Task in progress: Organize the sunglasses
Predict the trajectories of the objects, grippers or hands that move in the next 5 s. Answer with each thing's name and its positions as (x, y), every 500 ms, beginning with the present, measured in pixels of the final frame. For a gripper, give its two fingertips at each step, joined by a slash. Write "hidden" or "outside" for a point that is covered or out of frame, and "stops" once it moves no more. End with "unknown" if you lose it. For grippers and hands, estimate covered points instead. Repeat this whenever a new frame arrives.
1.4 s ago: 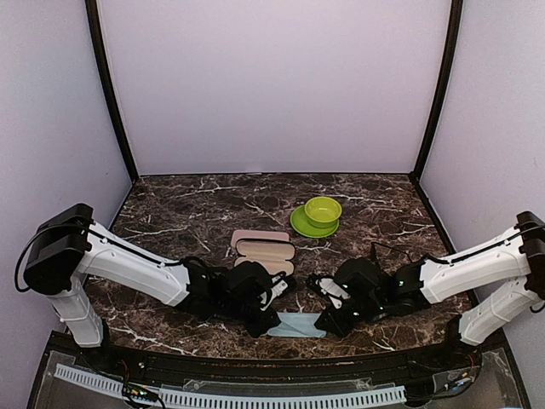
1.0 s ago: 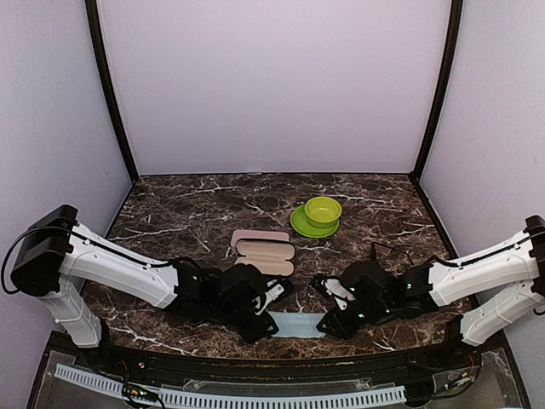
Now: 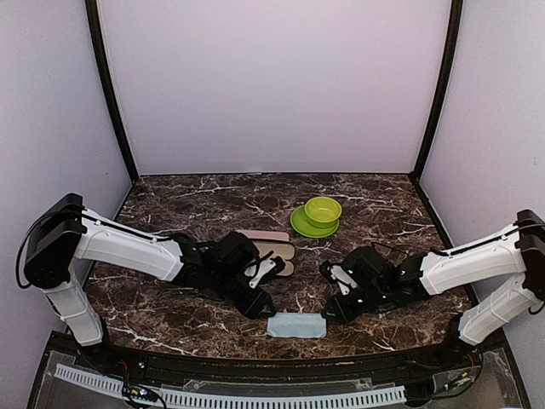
light blue cleaning cloth: (296, 325) (296, 325) (296, 325) (296, 324) (296, 322) (296, 317) (283, 297) (267, 278) (263, 270) (262, 265) (263, 263)
robot's left gripper: (265, 305)/(275, 314) (268, 309)/(276, 316) (269, 309)/(276, 315) (271, 311)/(275, 314) (274, 311)/(275, 312) (272, 307)/(273, 307) (261, 283)/(262, 283) (245, 265)/(246, 266) (244, 249)/(245, 250) stops
robot's right gripper: (323, 314)/(331, 309) (322, 314)/(329, 310) (322, 313)/(327, 311) (323, 313)/(325, 312) (323, 313)/(324, 312) (317, 301)/(318, 301) (307, 284)/(307, 283) (291, 269)/(292, 269) (287, 259)/(287, 258) (287, 255)/(288, 255) (288, 253)/(289, 252)

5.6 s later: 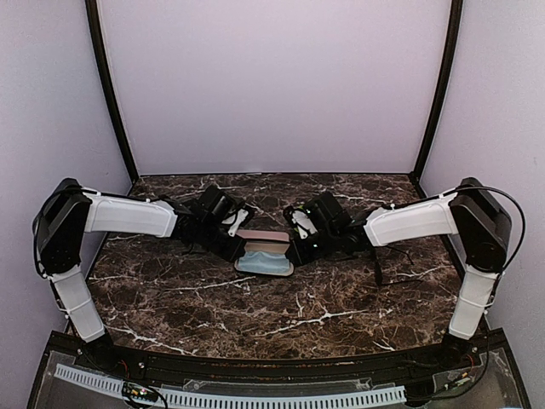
robot's left gripper: (242, 253)/(243, 253) (239, 251)/(246, 255) (233, 246)/(245, 252) (231, 255)/(241, 259) (234, 273)/(242, 277) (237, 276)/(246, 281) (236, 272)/(249, 278) (240, 259)/(254, 265) (236, 246)/(249, 251) (240, 243)/(251, 247) (241, 245)/(252, 249)
robot's right gripper: (287, 255)/(288, 255) (284, 256)/(291, 254) (287, 255)/(296, 252) (289, 265)/(297, 263) (292, 271)/(297, 269) (296, 272)/(300, 271) (295, 272)/(301, 271) (291, 265)/(298, 263) (289, 253)/(296, 251) stops

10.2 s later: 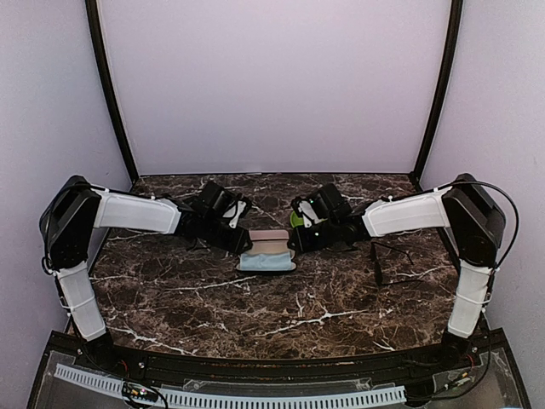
robot's left gripper: (241, 243)/(252, 246) (241, 240)/(252, 244) (240, 238)/(251, 242) (239, 238)/(250, 242) (239, 241)/(250, 245) (235, 237)/(248, 241) (232, 258)/(244, 261) (235, 267)/(245, 270) (235, 272)/(248, 275) (230, 281)/(246, 287) (235, 274)/(250, 280)
robot's right gripper: (288, 245)/(294, 244) (288, 244)/(294, 243) (287, 242)/(293, 241) (286, 242)/(292, 241) (286, 247)/(294, 245) (291, 260)/(302, 257) (288, 266)/(297, 264) (288, 271)/(296, 269) stops

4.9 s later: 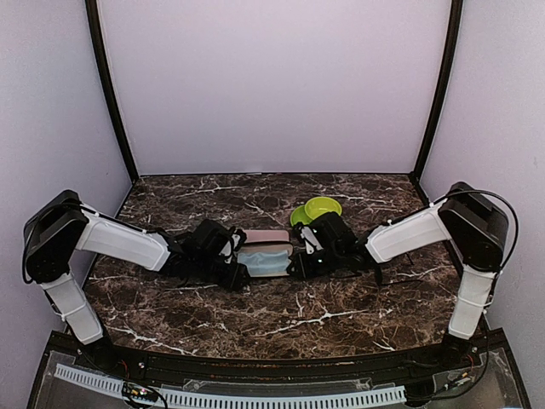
dark thin-framed sunglasses: (390, 265) (390, 265) (390, 265) (390, 265) (390, 265) (390, 265) (390, 265) (395, 273) (397, 279) (395, 279) (391, 277)
robot's left gripper: (234, 275)/(250, 280) (234, 273)/(251, 279) (233, 272)/(250, 279) (227, 271)/(246, 279) (221, 264)/(241, 273) (222, 262)/(242, 270) (226, 261)/(246, 269) stops
robot's right gripper: (288, 271)/(295, 270) (285, 267)/(294, 266) (284, 263)/(295, 261) (292, 246)/(303, 244) (360, 232)/(373, 234) (390, 252)/(402, 256) (396, 254)/(409, 260) (396, 278)/(409, 285) (396, 277)/(409, 284) (386, 262)/(401, 273) (375, 264)/(386, 271)

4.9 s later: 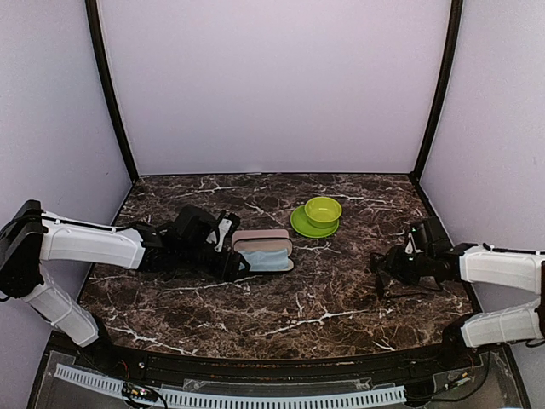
dark thin-framed sunglasses: (392, 277) (387, 275) (387, 275) (387, 275) (379, 275) (334, 292) (303, 308) (290, 315) (285, 317) stops
robot's left gripper: (230, 260)/(249, 268) (230, 260)/(250, 268) (231, 262)/(251, 270) (232, 261)/(251, 269) (232, 261)/(251, 269) (234, 247)/(254, 254) (243, 253)/(256, 257) (254, 276)/(258, 277) (263, 290)/(264, 290) (270, 303)/(271, 303) (273, 305)/(275, 307)
robot's right gripper: (378, 263)/(390, 271) (377, 261)/(390, 266) (370, 263)/(381, 265) (369, 271)/(375, 270) (369, 272)/(371, 272) (319, 286)/(320, 285) (288, 317)/(288, 315) (271, 322)/(271, 321) stops

